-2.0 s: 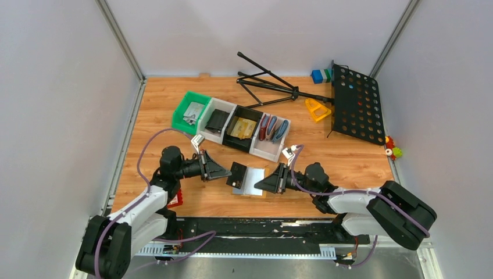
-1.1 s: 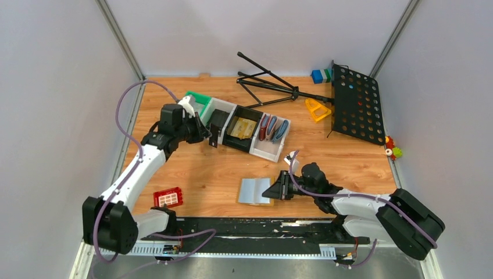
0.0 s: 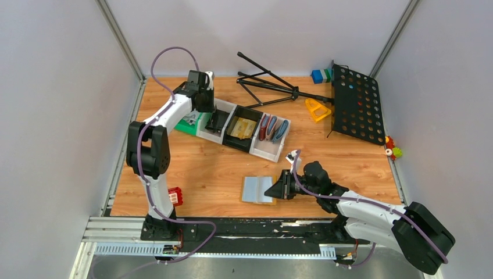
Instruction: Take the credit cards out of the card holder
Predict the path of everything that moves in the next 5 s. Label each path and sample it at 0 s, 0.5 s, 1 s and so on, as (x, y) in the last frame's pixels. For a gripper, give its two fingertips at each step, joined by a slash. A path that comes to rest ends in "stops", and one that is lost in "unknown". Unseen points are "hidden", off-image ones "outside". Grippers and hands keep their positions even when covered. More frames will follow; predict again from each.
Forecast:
tan card holder with clear sleeves: (259, 190) (258, 188) (259, 182) (253, 176) (250, 172) (250, 170) (250, 175) (251, 180) (250, 185) (248, 190) (246, 191)
robot's left gripper: (212, 110)/(214, 110) (205, 111)/(213, 111) (213, 149)/(224, 149) (228, 163)/(237, 161) (234, 165)/(238, 161) (237, 164)/(236, 161) (237, 168)/(238, 167) (240, 174)/(240, 173) (240, 183)/(241, 182) (236, 184)/(237, 184) (235, 185)/(236, 185)
robot's right gripper: (265, 193)/(265, 193) (264, 191)/(264, 191) (262, 186)/(263, 186) (258, 179)/(258, 179) (258, 175)/(258, 175) (257, 174)/(257, 174) (258, 179)/(258, 179) (257, 184)/(258, 184) (256, 192)/(257, 192) (260, 190)/(268, 188) (245, 199)/(258, 193)

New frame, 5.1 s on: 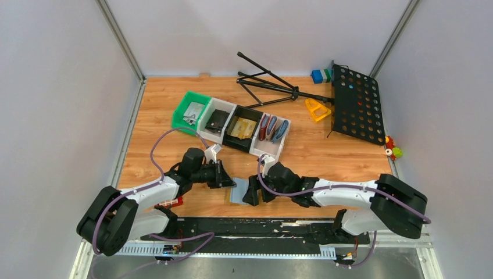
tan card holder with clear sleeves: (246, 191) (246, 192) (246, 193) (246, 193) (246, 193) (246, 191) (249, 188) (253, 185) (257, 184) (264, 185) (269, 185)
robot's left gripper: (235, 185)/(236, 185) (236, 185)/(236, 185) (235, 186)/(236, 186) (235, 186)/(236, 186) (235, 186)/(236, 185) (236, 185)/(238, 184) (235, 186)/(238, 185) (237, 185)/(239, 184) (238, 185)/(240, 184) (244, 193)/(251, 191) (246, 189)/(253, 187)
robot's right gripper: (243, 200)/(256, 194) (238, 199)/(251, 192) (250, 189)/(264, 181) (235, 197)/(245, 189) (235, 201)/(248, 195) (234, 200)/(243, 195) (240, 195)/(245, 193) (246, 193)/(250, 192) (255, 190)/(257, 189) (263, 192)/(270, 192) (271, 188)/(280, 189)

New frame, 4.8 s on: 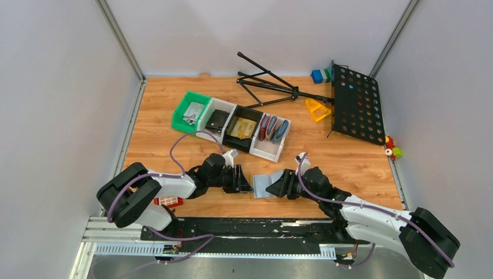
tan card holder with clear sleeves: (268, 185) (270, 186) (273, 185) (268, 184) (269, 173) (267, 164) (264, 165) (264, 173) (262, 181) (260, 184) (258, 185)
robot's left gripper: (247, 190)/(253, 189) (247, 188)/(253, 187) (247, 188)/(253, 187) (249, 189)/(255, 188) (242, 186)/(251, 184) (245, 174)/(248, 173) (250, 172)/(249, 172) (254, 177)/(254, 177) (250, 186)/(250, 186) (247, 187)/(247, 187) (247, 189)/(247, 189)
robot's right gripper: (267, 189)/(273, 189) (270, 183)/(283, 182) (280, 178)/(300, 176) (274, 188)/(281, 187) (275, 175)/(275, 175) (272, 167)/(272, 167) (271, 169)/(271, 169) (269, 175)/(275, 175) (269, 186)/(281, 183) (255, 190)/(269, 185) (250, 183)/(263, 179)

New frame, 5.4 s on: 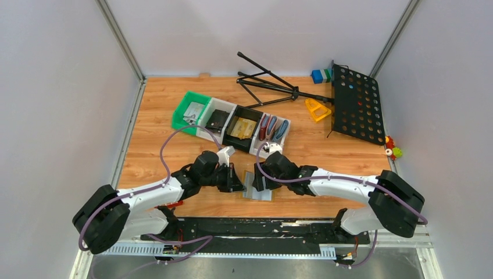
tan card holder with clear sleeves: (257, 186) (257, 186) (257, 186) (257, 187) (259, 184) (261, 179) (262, 177) (261, 177) (255, 174) (247, 175) (238, 181)
gold credit card: hidden (252, 185) (251, 186) (251, 186) (253, 183) (256, 178) (257, 176) (256, 176) (260, 175) (258, 164) (250, 143)
gold card with black stripe: hidden hidden (263, 187) (264, 188) (266, 185) (270, 181) (272, 178) (271, 177) (265, 174) (256, 175) (245, 182)
robot's left gripper: (246, 189)/(246, 189) (245, 188)/(245, 188) (244, 189)/(245, 189) (245, 189)/(252, 188) (252, 186)/(252, 186) (257, 181)/(257, 181) (256, 179)/(256, 179) (254, 178)/(254, 178) (247, 175)/(247, 175) (240, 175)/(240, 174) (231, 183)/(232, 182)
robot's right gripper: (254, 184)/(268, 180) (265, 178)/(279, 174) (260, 184)/(271, 180) (260, 189)/(267, 188) (260, 189)/(265, 188) (260, 180)/(264, 179) (261, 178)/(262, 178) (261, 177)/(261, 177) (265, 177)/(265, 177) (267, 174)/(267, 174) (256, 145)/(256, 145)

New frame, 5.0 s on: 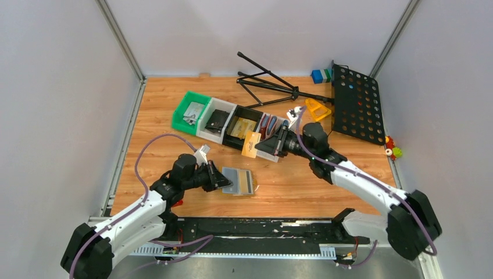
tan card holder with clear sleeves: (238, 181) (234, 182) (233, 180) (239, 176) (246, 168) (249, 165) (250, 166) (254, 168) (254, 169) (250, 170) (251, 171)
gold credit card: (251, 144) (242, 132) stops
gold card with black stripe: (246, 182) (240, 182) (239, 181) (246, 176) (256, 169) (259, 165) (260, 166) (261, 166) (261, 167) (257, 169) (257, 170)
robot's left gripper: (231, 183)/(232, 182) (226, 183)/(227, 183) (225, 183)/(226, 182) (232, 178)/(233, 178) (239, 169)/(239, 169) (241, 167)/(241, 167) (241, 169)/(241, 169) (224, 160)/(228, 160) (251, 176)/(252, 176) stops
robot's right gripper: (256, 145)/(256, 145) (243, 128)/(243, 128) (239, 124)/(247, 125) (252, 146)/(266, 143) (262, 174)/(271, 170) (265, 175)/(267, 173) (265, 171)/(265, 171) (268, 173)/(268, 173) (264, 173)/(265, 173) stops

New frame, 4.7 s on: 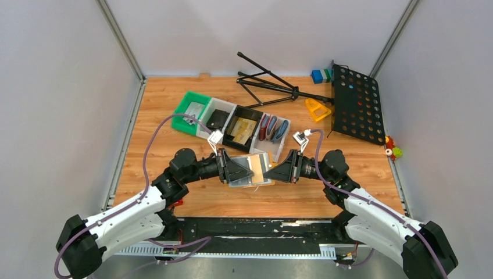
tan card holder with clear sleeves: (251, 170) (251, 172) (252, 173) (255, 172) (255, 173) (263, 169) (269, 171) (270, 175) (270, 176) (269, 176) (267, 171)
gold card with black stripe: (257, 170) (257, 171) (258, 172) (255, 171) (256, 172) (250, 168) (238, 150) (236, 135) (240, 128) (243, 131) (243, 131)
robot's left gripper: (252, 171)/(253, 172) (252, 174)/(252, 174) (254, 173)/(254, 173) (252, 172)/(252, 172) (252, 173)/(252, 173) (250, 170)/(250, 170) (235, 149)/(235, 149) (233, 136)/(233, 136) (241, 128)/(241, 128) (236, 129)/(244, 131) (228, 153)/(241, 158)
robot's right gripper: (264, 175)/(264, 175) (264, 177)/(264, 177) (265, 177)/(265, 177) (268, 177)/(268, 177) (267, 178)/(267, 178) (272, 176)/(272, 176) (280, 178)/(280, 178) (280, 182)/(280, 182) (279, 182)/(279, 182) (277, 181)/(278, 181) (276, 177)/(276, 177)

